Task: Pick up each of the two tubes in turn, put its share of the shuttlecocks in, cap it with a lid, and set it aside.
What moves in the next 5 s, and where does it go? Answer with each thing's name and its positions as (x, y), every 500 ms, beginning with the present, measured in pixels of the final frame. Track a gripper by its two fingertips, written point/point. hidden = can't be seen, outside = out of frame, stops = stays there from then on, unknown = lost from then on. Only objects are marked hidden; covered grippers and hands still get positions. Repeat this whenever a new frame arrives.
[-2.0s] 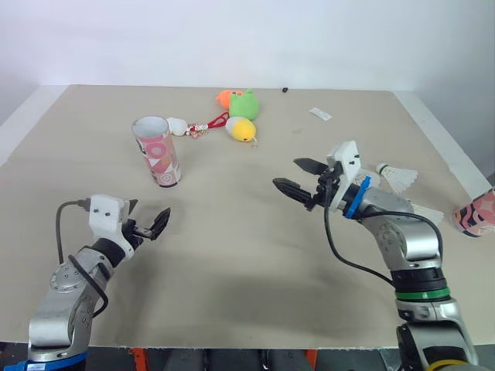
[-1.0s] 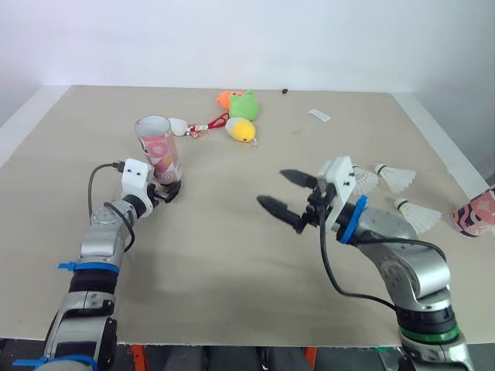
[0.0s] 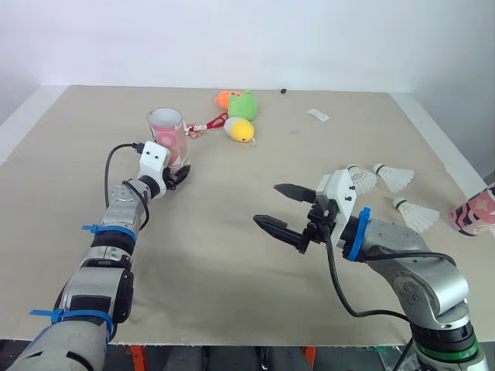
short pink patterned tube: (169, 141) (193, 160) (196, 194) (195, 203) (195, 211) (195, 215) (196, 215) (197, 216) (200, 216) (203, 216) (214, 220)
white shuttlecock: (360, 179) (360, 179) (360, 179) (355, 178) (349, 176) (325, 177) (287, 179) (249, 180) hidden hidden hidden
white shuttlecock: (416, 214) (416, 214) (416, 214) (409, 212) (403, 209) hidden hidden hidden hidden hidden (422, 216)
white shuttlecock: (394, 176) (394, 176) (394, 176) (387, 174) (381, 172) hidden hidden hidden hidden (396, 178) (398, 179)
round white plastic lid: hidden hidden hidden hidden (404, 250) (404, 251) (405, 251) (406, 252) (411, 255) (418, 259) (422, 258)
left gripper: (164, 160)/(190, 165) (188, 172)/(200, 191) (184, 206)/(191, 228) (182, 214)/(187, 236) (179, 222)/(184, 244) (179, 225)/(183, 248) (180, 226)/(184, 248) (181, 226)/(185, 249) (184, 227)/(189, 249) (187, 227)/(193, 250) (198, 230)/(203, 252)
right gripper: (273, 187)/(253, 218) (301, 196)/(282, 225) (316, 209)/(294, 233) (327, 195)/(303, 213) (337, 180)/(311, 192) (320, 178)/(299, 186) (285, 185)/(272, 192) (249, 191)/(245, 197) (289, 184)/(279, 198) (347, 174)/(328, 198) (417, 208)/(389, 223)

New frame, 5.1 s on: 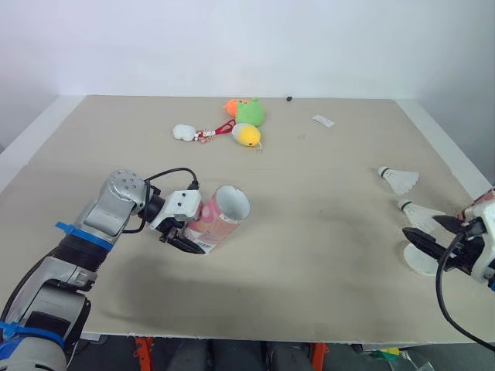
white shuttlecock: (422, 216) (419, 214) (402, 192) (303, 189) (243, 188) hidden hidden hidden hidden hidden hidden
white shuttlecock: (399, 179) (398, 179) (395, 176) hidden hidden (393, 176) (393, 176) hidden hidden (255, 181) (227, 191)
right gripper: (432, 217)/(402, 230) (422, 220)/(392, 226) (398, 202)/(394, 205) (307, 200)/(304, 203) (283, 194)/(277, 201) (360, 185)/(344, 198) (412, 182)/(390, 190) (394, 173)/(384, 178) (338, 179)/(334, 183) (266, 191)/(262, 196) (237, 190)/(236, 203)

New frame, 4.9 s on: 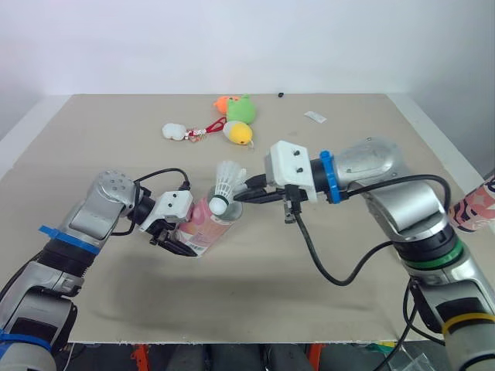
short pink patterned tube: (209, 221) (211, 221) (212, 221) (212, 220) (213, 221) (221, 219) (225, 219) (227, 219) (231, 219) (235, 219) (244, 220)
white shuttlecock: (227, 187) (224, 205) (223, 208) (222, 208) (223, 210) (231, 206) (234, 205) (237, 205) (240, 205) (244, 204) (251, 205)
left gripper: (193, 233)/(197, 256) (194, 233)/(200, 256) (195, 232)/(200, 255) (195, 231)/(200, 254) (197, 232)/(202, 255) (207, 231)/(212, 254) (212, 230)/(217, 254) (214, 231)/(220, 254) (219, 231)/(224, 254) (223, 232)/(229, 255) (236, 233)/(241, 256)
right gripper: (236, 193)/(233, 199) (241, 178)/(247, 218) (239, 189)/(242, 210) (224, 202)/(226, 206) (221, 205)/(223, 209) (242, 179)/(244, 184) (239, 190)/(241, 195) (237, 202)/(239, 206) (256, 188)/(258, 193) (275, 174)/(276, 180) (319, 188)/(318, 199)

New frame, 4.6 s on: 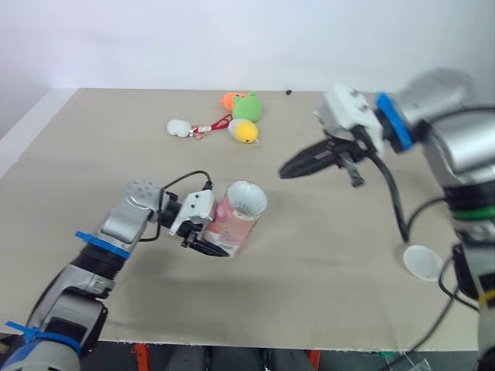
short pink patterned tube: (236, 219) (246, 220) (256, 222) (264, 223) (263, 223) (262, 224) stops
white shuttlecock: (244, 204) (252, 205) (260, 207) (266, 208) (265, 206) (265, 209) (268, 214) (267, 215) hidden hidden (265, 214)
round white plastic lid: (423, 263) (421, 260) (419, 257) (417, 255) (419, 257) (359, 220) (291, 202) (266, 204) (271, 206) (269, 201) (265, 191)
left gripper: (224, 232)/(230, 255) (238, 233)/(244, 256) (252, 234)/(258, 258) (264, 234)/(270, 259) (264, 234)/(270, 259) (262, 235)/(268, 260) (260, 237)/(265, 261) stops
right gripper: (279, 172)/(280, 177) (329, 192)/(327, 205) (380, 212)/(374, 232) (419, 230)/(413, 253) (417, 242)/(415, 247) (355, 202)/(354, 207) (278, 179)/(280, 185) (250, 184)/(253, 189) (256, 187)/(259, 192) (255, 183)/(258, 188) (250, 175)/(252, 180)

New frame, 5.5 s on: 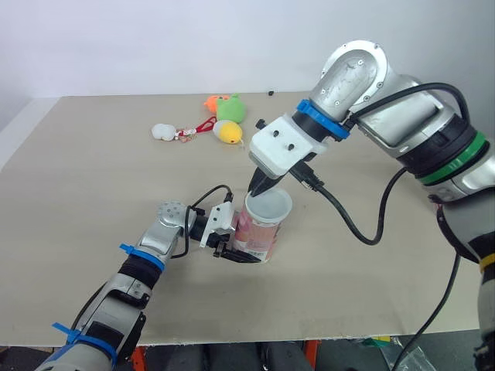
round white plastic lid: (268, 204) (261, 193) (266, 202) (268, 205) (270, 208) (270, 208) (267, 203) (266, 203) (265, 206) stops
right gripper: (248, 191)/(251, 196) (242, 179)/(245, 184) (246, 189)/(249, 194) (248, 191)/(251, 196) (250, 193)/(253, 198) (247, 189)/(256, 200) (235, 174)/(259, 202) (254, 152)/(275, 191) (262, 190)/(268, 203) (257, 211)/(260, 216) (274, 189)/(277, 194)

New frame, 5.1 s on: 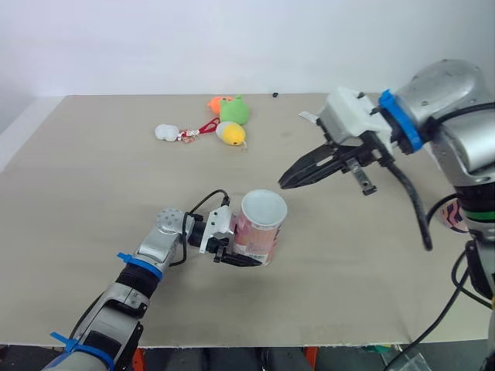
short pink patterned tube: (260, 229) (256, 233) (255, 232) (251, 232) (244, 232) (247, 226) (274, 210) (370, 170) (407, 171) stops
round white plastic lid: (264, 208) (260, 218) (259, 215) (254, 215) (243, 216) (247, 207) (278, 190) (384, 147) (426, 148) (428, 148) (424, 148)
left gripper: (258, 239)/(263, 264) (241, 233)/(240, 270) (210, 228)/(207, 264) (195, 218)/(194, 256) (193, 208)/(195, 248) (203, 190)/(208, 229) (221, 182)/(227, 218) (258, 152)/(271, 183) (264, 148)/(280, 176) (242, 167)/(258, 193) (205, 199)/(220, 223)
right gripper: (278, 182)/(282, 188) (308, 197)/(316, 232) (287, 222)/(292, 261) (257, 232)/(258, 267) (239, 235)/(236, 267) (240, 229)/(235, 258) (267, 210)/(258, 235) (361, 169)/(341, 184) (396, 174)/(372, 187) (366, 192)/(345, 210) (312, 217)/(299, 241)

